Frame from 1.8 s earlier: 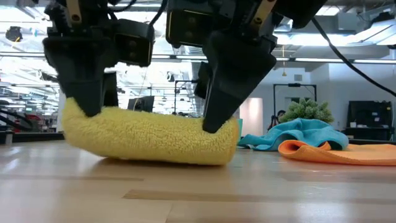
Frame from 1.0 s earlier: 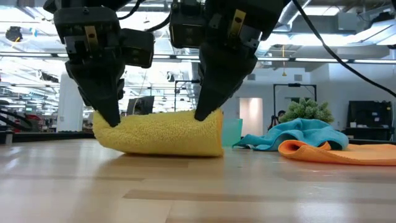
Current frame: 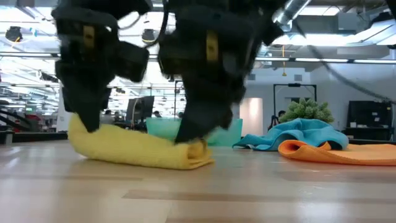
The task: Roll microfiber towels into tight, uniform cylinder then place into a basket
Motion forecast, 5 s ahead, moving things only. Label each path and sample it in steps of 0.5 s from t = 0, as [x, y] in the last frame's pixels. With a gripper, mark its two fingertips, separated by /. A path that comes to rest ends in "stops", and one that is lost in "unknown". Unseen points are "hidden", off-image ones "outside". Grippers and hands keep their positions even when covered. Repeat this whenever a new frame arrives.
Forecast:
yellow microfiber towel: [137, 147] [146, 149] [147, 149] [148, 149] [154, 151] [159, 152] [167, 149] [172, 147] [175, 146] [176, 146] [172, 151]
robot's left gripper: [85, 134]/[85, 134] [104, 144]/[104, 143] [104, 149]/[103, 143] [107, 96]/[95, 91] [111, 124]/[85, 130] [116, 151]/[97, 155] [114, 166]/[96, 171] [112, 167]/[98, 170] [126, 159]/[125, 150] stops
robot's right gripper: [191, 152]/[191, 152] [187, 168]/[187, 168] [194, 173]/[195, 173] [199, 175]/[199, 175] [198, 175]/[198, 175] [200, 174]/[200, 175] [204, 151]/[203, 157] [259, 108]/[252, 111] [233, 71]/[225, 69] [244, 114]/[222, 106] [236, 164]/[217, 150]

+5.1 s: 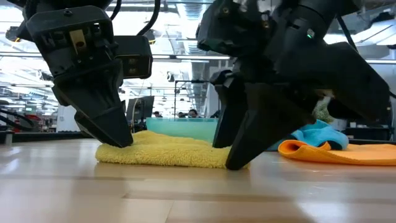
yellow microfiber towel: [171, 152] [169, 151] [165, 150] [162, 149] [164, 150] [166, 150] [166, 148] [166, 148] [170, 150] [162, 150] [152, 141]
robot's left gripper: [127, 158]/[126, 149] [127, 156]/[120, 150] [118, 151]/[97, 154] [122, 114]/[101, 127] [126, 137]/[106, 151] [123, 146]/[102, 159] [126, 107]/[106, 121] [130, 135]/[112, 150] [126, 158]/[111, 168] [73, 164]/[70, 162] [51, 140]/[50, 138]
robot's right gripper: [233, 173]/[218, 160] [228, 174]/[223, 168] [225, 172]/[224, 171] [224, 172]/[224, 172] [223, 172]/[222, 171] [223, 172]/[222, 171] [224, 172]/[223, 172] [223, 172]/[223, 172] [223, 172]/[223, 172] [223, 159]/[222, 159] [215, 134]/[215, 136]

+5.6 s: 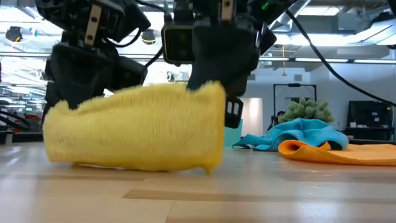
yellow microfiber towel: [139, 129] [127, 138] [116, 146] [108, 141] [101, 133] [100, 135] [99, 138] [98, 140] [95, 146] [94, 147] [108, 145]
robot's left gripper: [61, 128]/[62, 126] [58, 149]/[58, 148] [57, 149]/[58, 148] [42, 159]/[42, 159] [43, 159]/[44, 159] [43, 159]/[43, 159] [41, 159]/[42, 158] [40, 159]/[40, 158] [41, 159]/[42, 158] [43, 163]/[46, 156] [81, 135]/[81, 129]
robot's right gripper: [221, 88]/[221, 91] [200, 165]/[200, 167] [182, 131]/[183, 137] [206, 144]/[209, 163] [167, 58]/[161, 68] [138, 65]/[134, 64] [128, 70]/[123, 70] [130, 146]/[130, 139] [142, 165]/[144, 158] [146, 174]/[146, 172] [147, 175]/[147, 173]

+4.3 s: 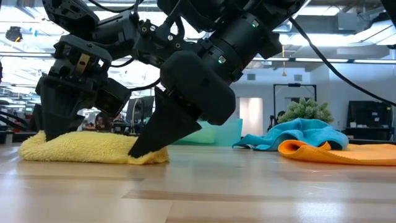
yellow microfiber towel: [93, 148] [95, 146] [128, 143] [149, 135] [158, 109] [175, 88] [190, 105] [191, 117] [189, 117] [189, 120] [188, 126]
robot's left gripper: [42, 162]/[44, 157] [58, 157]/[59, 149] [77, 106]/[77, 100] [77, 100]/[74, 91] [90, 97]/[86, 89] [93, 96]/[89, 87] [102, 98]/[101, 91] [107, 105]/[107, 99] [106, 107]/[106, 102] stops
robot's right gripper: [145, 175]/[146, 170] [146, 175]/[146, 173] [165, 158]/[165, 157] [179, 140]/[179, 138] [178, 98]/[179, 98] [189, 86]/[189, 85] [201, 97]/[201, 95] [202, 109]/[201, 107] [198, 108]/[197, 107] [201, 116]/[200, 114] [201, 129]/[199, 126]

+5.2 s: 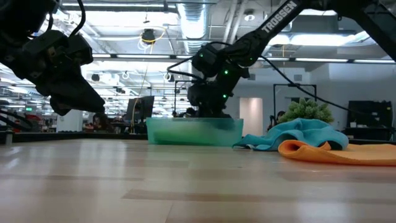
robot's left gripper: [104, 109]/[104, 104] [104, 109]/[104, 104] [108, 107]/[109, 101] [122, 94]/[123, 88] [130, 78]/[129, 70] [134, 65]/[133, 56] [138, 54]/[137, 45] [140, 60]/[140, 53] [138, 67]/[139, 60] stops
robot's right gripper: [198, 129]/[195, 123] [199, 120]/[195, 112] [219, 88]/[218, 86] [245, 80]/[245, 80] [264, 74]/[266, 74] [273, 86]/[276, 85] [273, 114]/[278, 113] [268, 137]/[271, 134] [259, 89]/[263, 90] [253, 109]/[256, 109] [241, 128]/[250, 124]

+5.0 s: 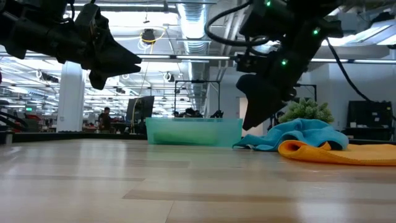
teal microfiber towel: [295, 136] [293, 136] [290, 136] [285, 132] [254, 105] [195, 85] [143, 83] [124, 90] [118, 98] [109, 110] [109, 118]
robot's left gripper: [140, 68]/[141, 62] [140, 68]/[141, 62] [140, 68]/[141, 62] [140, 68]/[141, 62] [138, 72]/[139, 66] [121, 30]/[118, 21] [115, 36]/[112, 27] [113, 28]/[109, 18] [112, 41]/[109, 32] [95, 51]/[92, 43] [98, 32]/[96, 25]
robot's right gripper: [241, 128]/[250, 124] [258, 145]/[271, 141] [252, 151]/[263, 150] [261, 147]/[262, 147] [228, 64]/[229, 64] outside [127, 1]/[128, 3] [114, 8]/[119, 17] outside/[150, 4] outside [286, 44]/[279, 46]

